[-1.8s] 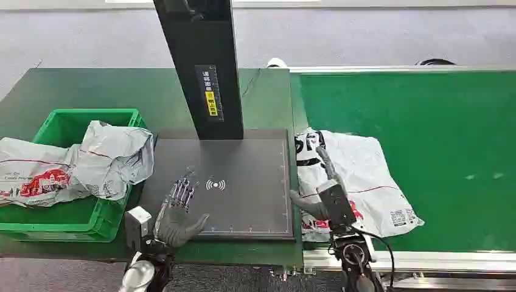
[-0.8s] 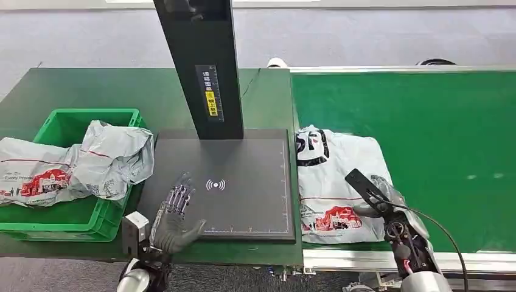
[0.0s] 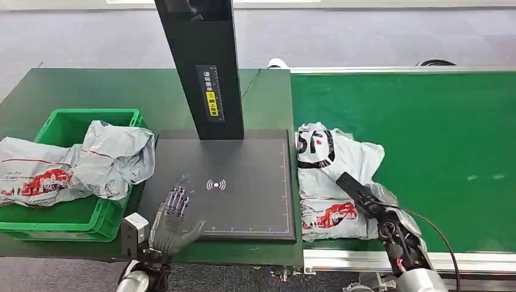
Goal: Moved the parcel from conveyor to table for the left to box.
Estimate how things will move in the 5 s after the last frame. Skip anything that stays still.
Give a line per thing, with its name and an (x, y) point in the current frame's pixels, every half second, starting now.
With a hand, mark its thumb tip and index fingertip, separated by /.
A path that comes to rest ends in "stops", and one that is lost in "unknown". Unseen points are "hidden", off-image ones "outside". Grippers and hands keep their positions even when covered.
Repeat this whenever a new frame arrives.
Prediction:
large white SF parcel bag: (341, 183) (339, 182) (351, 144) (385, 102) (407, 71) (302, 105) (261, 160) (250, 160) (247, 174) (251, 180) (245, 183)
left robot hand: (202, 222)/(187, 176) (199, 225)/(183, 178) (196, 227)/(180, 179) (194, 226)/(176, 179) (192, 222)/(174, 176) (193, 222)/(175, 173) (195, 224)/(178, 175) (196, 223)/(180, 174) (197, 223)/(178, 176) (195, 222)/(175, 175) (191, 217)/(168, 173)
right robot hand: (357, 205)/(365, 186) (356, 201)/(364, 182) (370, 171)/(386, 159) (402, 152)/(423, 148) (415, 150)/(442, 147) (339, 154)/(354, 137) (299, 175)/(305, 156) (289, 171)/(294, 152) (284, 172)/(290, 154) (281, 176)/(287, 158) (273, 178)/(280, 159)

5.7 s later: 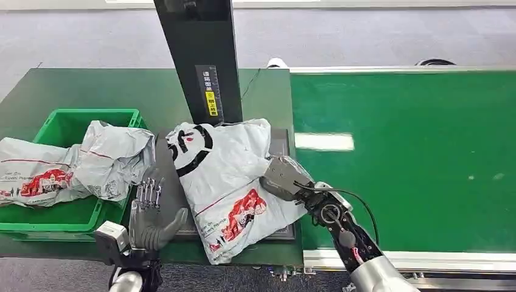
large white SF parcel bag: (231, 189) (233, 191) (234, 191) (236, 192) (238, 193) (240, 195) (242, 198) (244, 204) (227, 193) (189, 165) (123, 142)
left robot hand: (185, 210)/(156, 169) (183, 210)/(154, 169) (190, 215)/(162, 167) (201, 221)/(179, 166) (204, 219)/(190, 169) (208, 217)/(200, 173) (209, 215)/(206, 180) (208, 215)/(205, 193) (187, 198)/(181, 183) (151, 186)/(143, 173) (98, 171)/(83, 160)
right robot hand: (261, 181)/(270, 158) (256, 181)/(264, 131) (273, 169)/(296, 113) (293, 170)/(328, 115) (298, 180)/(332, 127) (302, 191)/(337, 139) (306, 198)/(341, 147) (310, 199)/(346, 148) (314, 198)/(351, 147) (317, 196)/(354, 146) (319, 202)/(356, 152)

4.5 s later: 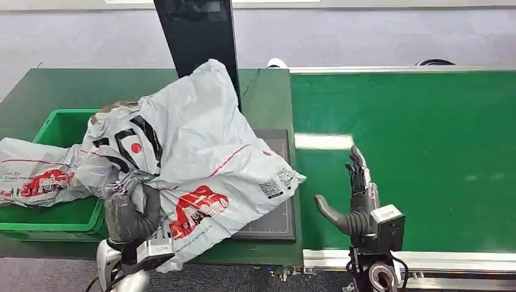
large white SF parcel bag: (189, 165) (123, 142) (85, 144) (44, 155) (35, 150) (45, 148) (49, 149) (54, 151) stops
small crumpled white parcel bag: (113, 160) hidden hidden (110, 155) (112, 155) (117, 158) (124, 160) (130, 162) (134, 163) stops
left robot hand: (151, 186)/(143, 173) (98, 171)/(83, 160) (67, 175)/(51, 165) (21, 180)/(8, 172) (21, 171)/(8, 165) (41, 165)/(22, 159) (48, 167)/(27, 157) (55, 169)/(33, 155) (36, 174)/(8, 171) (50, 163)/(2, 176) (73, 164)/(2, 161)

